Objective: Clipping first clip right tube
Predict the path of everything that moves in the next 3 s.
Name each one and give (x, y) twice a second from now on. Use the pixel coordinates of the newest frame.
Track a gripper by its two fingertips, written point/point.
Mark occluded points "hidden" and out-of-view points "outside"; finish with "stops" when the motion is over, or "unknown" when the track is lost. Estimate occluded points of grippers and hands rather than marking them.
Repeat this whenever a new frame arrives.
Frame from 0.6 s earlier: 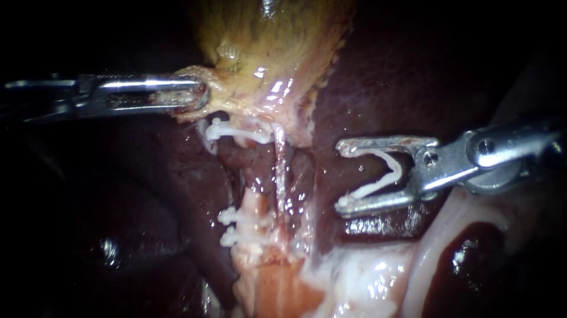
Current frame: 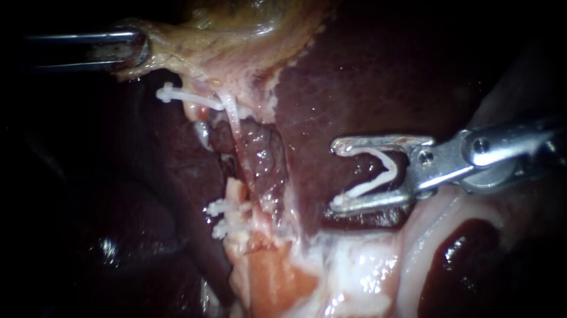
white surgical clip: (371, 172) (316, 190) (275, 204) (249, 224) (244, 249) stops
thin pink tube: (244, 160) (245, 161) (245, 161) (244, 165) (240, 175) stops
left gripper: (148, 43)/(146, 56) (153, 45)/(152, 57) (155, 46)/(154, 59) (157, 48)/(155, 61) stops
right gripper: (333, 145)/(330, 209) (282, 164)/(278, 222) (249, 180)/(238, 236) (216, 203)/(215, 258) (204, 233)/(209, 284) (207, 246)/(211, 274) (206, 250)/(209, 262)

